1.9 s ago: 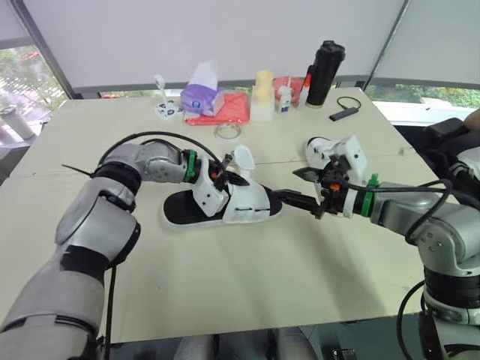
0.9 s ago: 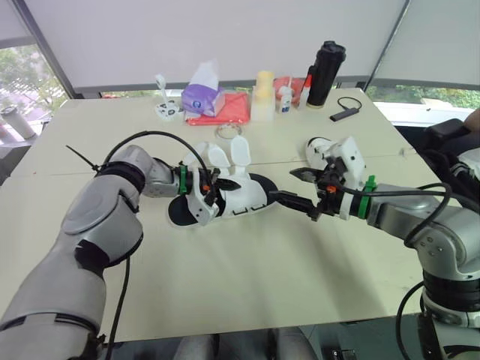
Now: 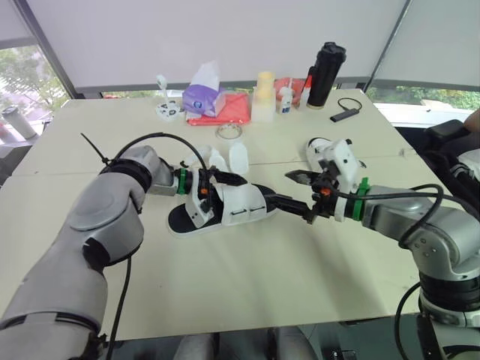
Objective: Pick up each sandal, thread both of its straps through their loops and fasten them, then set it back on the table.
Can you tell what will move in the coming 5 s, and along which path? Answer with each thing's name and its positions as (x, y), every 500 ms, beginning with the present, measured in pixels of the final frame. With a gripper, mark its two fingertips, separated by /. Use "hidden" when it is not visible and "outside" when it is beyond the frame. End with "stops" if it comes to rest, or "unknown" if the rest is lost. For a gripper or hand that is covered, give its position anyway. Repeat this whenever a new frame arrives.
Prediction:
left gripper: (247, 182)/(237, 193) (227, 165)/(220, 186) (208, 161)/(204, 183) (198, 208)/(199, 201) (204, 237)/(202, 236) (195, 243)/(193, 242) (191, 236)/(189, 236) (191, 232)/(188, 232) (189, 229)/(187, 229) (198, 231)/(196, 231) (203, 204)/(201, 205)
right gripper: (285, 175)/(263, 196) (278, 187)/(261, 211) (273, 197)/(259, 223) (271, 197)/(258, 222) (266, 197)/(253, 223) (262, 199)/(248, 225) (261, 206)/(245, 235) (275, 201)/(264, 230) (274, 193)/(269, 203) (262, 199)/(261, 204) (260, 202)/(259, 207)

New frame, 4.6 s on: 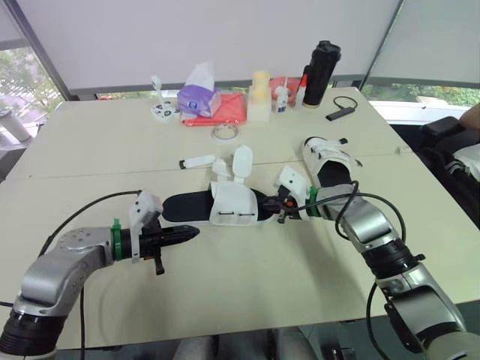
left gripper: (200, 231)/(198, 231) (204, 197)/(202, 198) (210, 176)/(208, 179) (221, 162)/(218, 165) (232, 157)/(230, 161) (233, 145)/(232, 149) (232, 130)/(230, 134) (239, 145)/(236, 149) (243, 146)/(239, 151) (243, 127)/(239, 134) (239, 117)/(236, 125)

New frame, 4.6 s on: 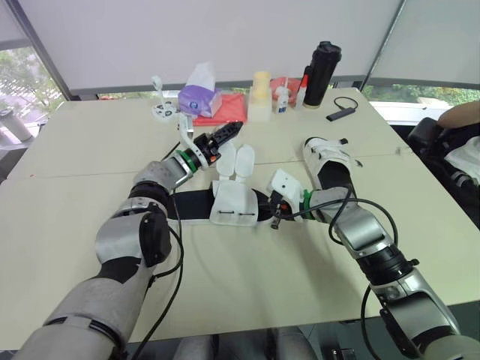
white sandal with black insole: (222, 202) (222, 202) (222, 202) (222, 202) (222, 202) (221, 204) (220, 207) (218, 209) stops
left gripper: (243, 122)/(239, 130) (238, 115)/(235, 123) (234, 108)/(231, 116) (233, 113)/(231, 119) (250, 162)/(247, 164) (245, 192)/(243, 194) (236, 218)/(234, 221) (231, 210)/(223, 235) (189, 228)/(203, 256) (211, 239)/(223, 263) (234, 238)/(248, 257)

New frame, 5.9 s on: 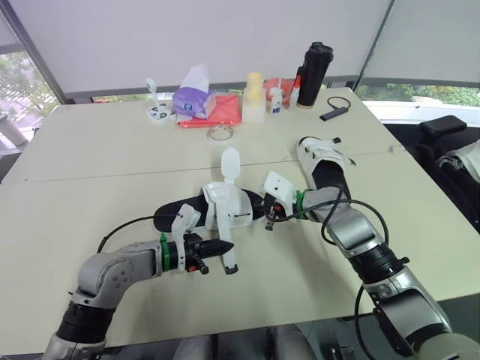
left gripper: (233, 244)/(234, 246) (235, 186)/(237, 183) (221, 182)/(223, 179) (222, 191)/(224, 189) (226, 190)/(228, 189) (226, 192)/(228, 190) (227, 204)/(229, 203) (227, 220)/(229, 219) (215, 230)/(218, 238) (205, 230)/(212, 252) (218, 231)/(230, 251)

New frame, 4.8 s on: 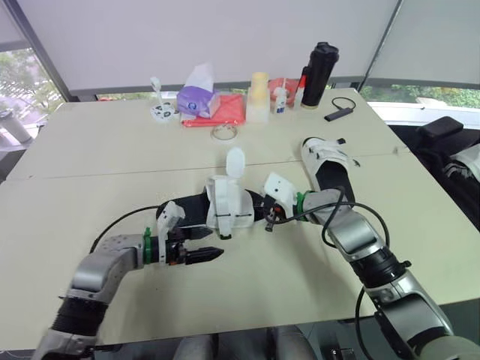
left gripper: (214, 231)/(224, 251) (224, 232)/(238, 250) (224, 237)/(234, 249) (224, 242)/(230, 249) (226, 241)/(229, 242) (234, 210)/(237, 210) (239, 182)/(242, 180) (233, 158)/(236, 154) (224, 153)/(227, 148) (228, 174)/(231, 172) (227, 168)/(229, 165)

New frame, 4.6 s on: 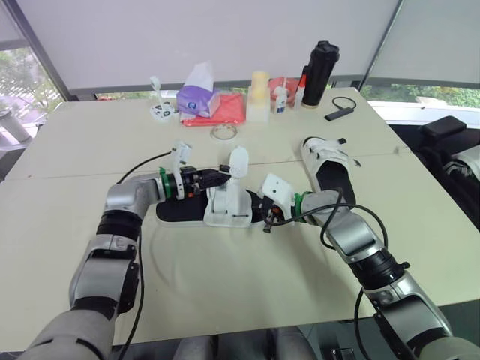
left gripper: (229, 178)/(232, 176) (226, 165)/(229, 162) (222, 153)/(225, 150) (222, 154)/(224, 151) (222, 157)/(224, 153) (230, 157)/(232, 154) (229, 160)/(231, 157) (225, 160)/(227, 157) (226, 161)/(228, 158) stops
right gripper: (252, 206)/(251, 211) (252, 207)/(251, 212) (251, 207)/(251, 213) (251, 209)/(250, 214) (250, 210)/(249, 215) (250, 211)/(249, 216) (249, 212)/(248, 218) (248, 212)/(247, 218) (250, 211)/(247, 220) (248, 211)/(240, 226) (241, 211)/(228, 233)

